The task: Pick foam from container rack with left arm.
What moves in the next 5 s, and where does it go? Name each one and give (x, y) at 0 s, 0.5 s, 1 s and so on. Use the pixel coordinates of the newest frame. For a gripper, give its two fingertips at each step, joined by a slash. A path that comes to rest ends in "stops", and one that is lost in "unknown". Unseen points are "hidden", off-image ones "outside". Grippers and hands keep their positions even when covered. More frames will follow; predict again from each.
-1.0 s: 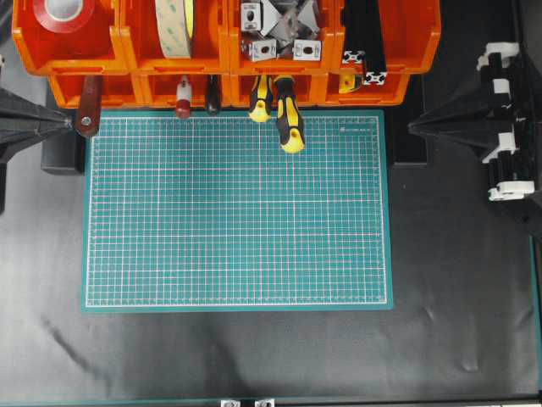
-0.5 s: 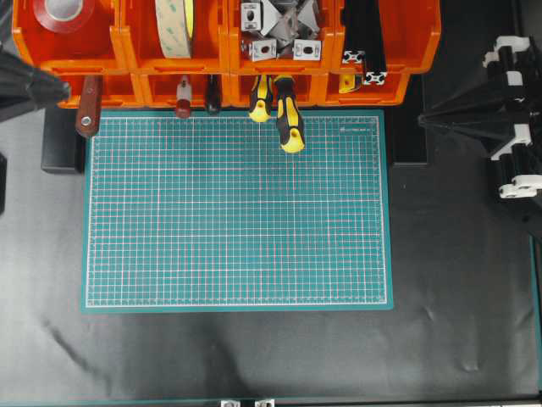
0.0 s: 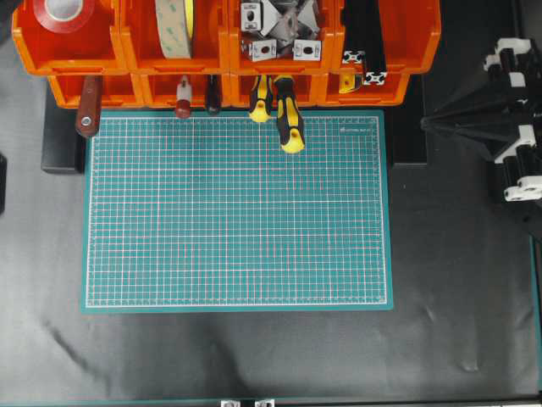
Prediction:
black foam tape roll: (174, 17) (174, 17) (174, 17) (174, 17) (174, 17) (184, 13) (222, 59) (217, 114) (212, 169) (206, 223) (236, 246)
robot's left gripper: outside outside outside (155, 2)/outside (175, 8)/outside outside (226, 43)/(224, 47) (215, 267)/(213, 291) (201, 265)/(204, 287) (209, 256)/(212, 277) (229, 247)/(233, 289)
robot's right gripper: (430, 107)/(428, 97) (428, 117)/(426, 107) (428, 120)/(426, 110) (431, 123)/(429, 113) (432, 126)/(430, 116) (433, 131)/(431, 122) (434, 132)/(431, 122) (444, 125)/(441, 115) stops

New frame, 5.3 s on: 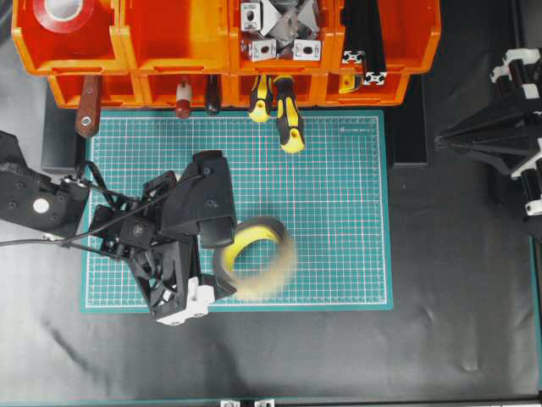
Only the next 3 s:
black foam tape roll: (255, 259) (264, 269) (274, 279) stops
robot's left gripper: (229, 236)/(235, 300) (230, 233)/(236, 296) (213, 228)/(215, 294) (165, 214)/(146, 289) (95, 163)/(66, 245) (37, 124)/(9, 206) (40, 127)/(13, 207)

